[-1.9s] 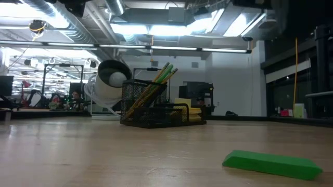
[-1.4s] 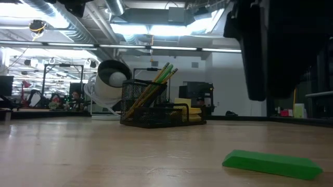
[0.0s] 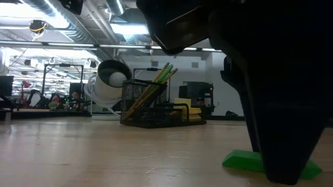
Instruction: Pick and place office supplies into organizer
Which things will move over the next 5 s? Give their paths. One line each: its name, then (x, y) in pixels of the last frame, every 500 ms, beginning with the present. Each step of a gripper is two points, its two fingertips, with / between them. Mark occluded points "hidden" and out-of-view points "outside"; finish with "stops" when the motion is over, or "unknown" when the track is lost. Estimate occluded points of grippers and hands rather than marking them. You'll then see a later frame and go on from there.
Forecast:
green eraser: (272, 164) (272, 164) (272, 164) (254, 144) (181, 63) (167, 62) (158, 71) (155, 84) (155, 103) stops
robot's right gripper: outside/(260, 174) outside/(252, 177) (256, 185)/(255, 179) (235, 144)/(235, 142) (177, 56)/(180, 59) (162, 61)/(165, 62) (157, 70)/(158, 68) (150, 77)/(151, 75) (153, 103)/(154, 101) (156, 104)/(155, 101) (156, 104)/(155, 102)

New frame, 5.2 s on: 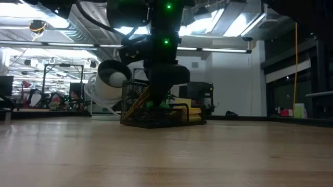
green eraser: (158, 105) (158, 120) stops
robot's left gripper: outside outside outside outside (80, 2)/(80, 2) (71, 5)/(71, 5) (77, 18)/(77, 18) (85, 31)/(85, 31) (90, 44)/(90, 44) stops
robot's right gripper: (157, 105)/(156, 103) (161, 107)/(159, 102) (162, 71)/(162, 71) (165, 18)/(165, 18) (178, 33)/(178, 33) (200, 20)/(200, 20) (211, 23)/(211, 23) (214, 18)/(214, 19) (226, 23)/(226, 23) (248, 37)/(248, 37) (250, 48)/(249, 48)

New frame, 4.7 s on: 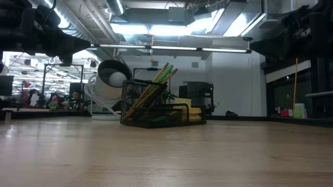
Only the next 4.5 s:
robot's right gripper: (250, 46)/(249, 46) (250, 50)/(249, 51) (253, 50)/(251, 51) (267, 38)/(265, 39) (274, 41)/(271, 42) stops

